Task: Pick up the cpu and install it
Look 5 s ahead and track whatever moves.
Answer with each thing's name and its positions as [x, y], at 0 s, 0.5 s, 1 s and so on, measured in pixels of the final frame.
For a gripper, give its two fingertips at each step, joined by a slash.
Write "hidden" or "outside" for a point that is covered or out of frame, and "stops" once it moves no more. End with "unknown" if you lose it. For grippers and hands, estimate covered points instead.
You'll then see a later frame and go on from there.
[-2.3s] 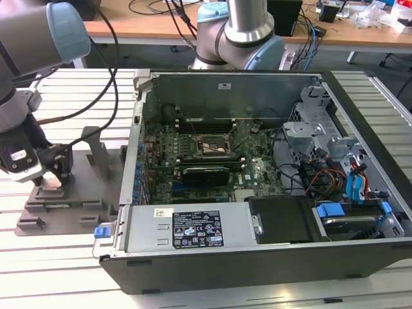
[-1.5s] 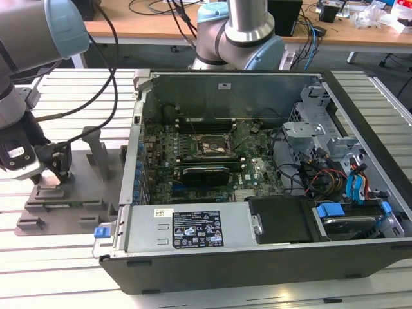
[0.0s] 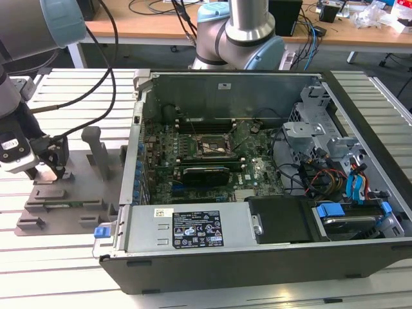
silver square CPU: [44, 173] [43, 171] [42, 170] [40, 168] [39, 166] [37, 164] [35, 161] [33, 158] [30, 155] [28, 152] [26, 149]
gripper: [62, 176]/[39, 177] [61, 173]/[37, 175] [59, 171]/[36, 172] [58, 168]/[34, 170] [57, 167]/[32, 168] [55, 165]/[31, 166] [54, 162]/[29, 163] [52, 159]/[27, 160] [50, 157]/[25, 158] [48, 153]/[22, 154] [45, 149]/[19, 150]

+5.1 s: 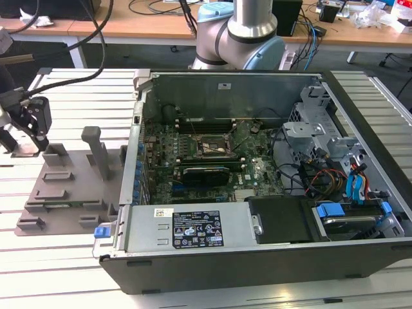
silver square CPU: [25, 149] [21, 143] [18, 138] [15, 135] [13, 131] [10, 126] [6, 121] [4, 117] [1, 112] [0, 105] hidden
gripper: [45, 148]/[18, 149] [42, 143]/[15, 144] [39, 138]/[11, 139] [36, 134]/[8, 135] [34, 131]/[5, 132] [31, 126]/[2, 127] [28, 122]/outside [26, 118]/outside [23, 113]/outside [19, 107]/outside [16, 101]/outside

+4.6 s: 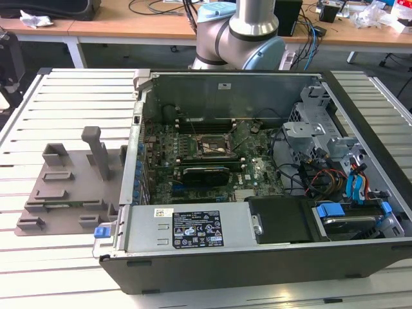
silver square CPU: [0, 104] hidden hidden hidden hidden hidden [11, 88] [26, 91] [39, 91] [48, 91] [57, 91]
gripper: [19, 106]/outside [15, 101]/outside [13, 96]/outside [10, 90]/outside [7, 86]/outside [22, 87]/outside [38, 92]/[6, 93] [50, 95]/[18, 96] [61, 95]/[29, 96] [71, 95]/[39, 96] [79, 95]/[48, 96]

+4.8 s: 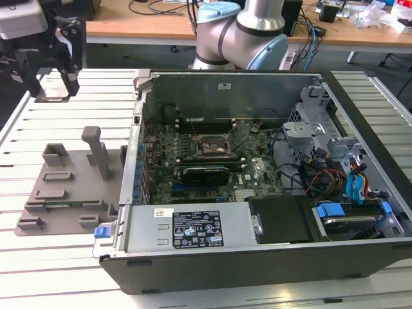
silver square CPU: [53, 91] [62, 91] [71, 91] [80, 91] [88, 91] [99, 91] [110, 91] [118, 91] [124, 91] [128, 91] [132, 92]
gripper: [76, 95]/[45, 96] [85, 95]/[54, 96] [93, 95]/[62, 96] [101, 95]/[71, 96] [108, 95]/[78, 96] [119, 95]/[88, 96] [130, 95]/[99, 96] [138, 95]/[108, 96] [143, 95]/[113, 96] [146, 95]/[116, 96] [149, 95]/[119, 96]

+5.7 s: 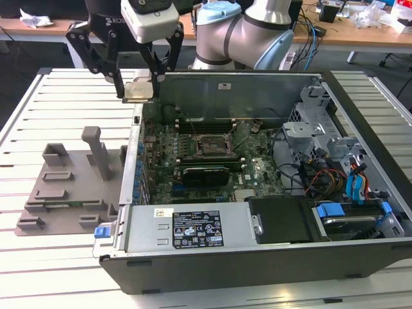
silver square CPU: [138, 92] [144, 92] [147, 92] [150, 92] [151, 92] [156, 92] [168, 94] [186, 96] [192, 95] [198, 94] [204, 94]
gripper: [157, 96]/[127, 97] [162, 96]/[132, 97] [164, 96]/[135, 97] [167, 96]/[137, 97] [168, 96]/[139, 97] [172, 96]/[143, 97] [178, 96]/[149, 97] [201, 99]/[173, 100] [208, 101]/[180, 102] [214, 96]/[188, 97] [219, 95]/[194, 95]

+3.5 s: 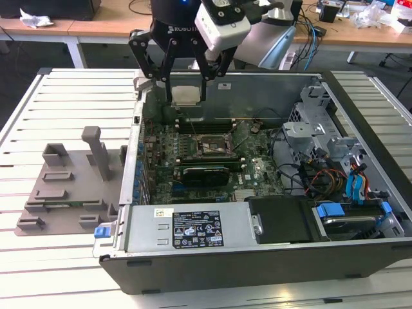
silver square CPU: [186, 96] [192, 95] [198, 94] [204, 94] [211, 93] [215, 93] [219, 94] [223, 97] [225, 98] [227, 100] [229, 101]
gripper: [201, 99]/[173, 100] [208, 101]/[180, 102] [214, 96]/[188, 97] [219, 95]/[194, 95] [223, 95]/[198, 96] [228, 96]/[203, 97] [232, 97]/[207, 98] [235, 99]/[211, 100] [237, 101]/[213, 102] [238, 103]/[214, 103] [240, 104]/[216, 105]

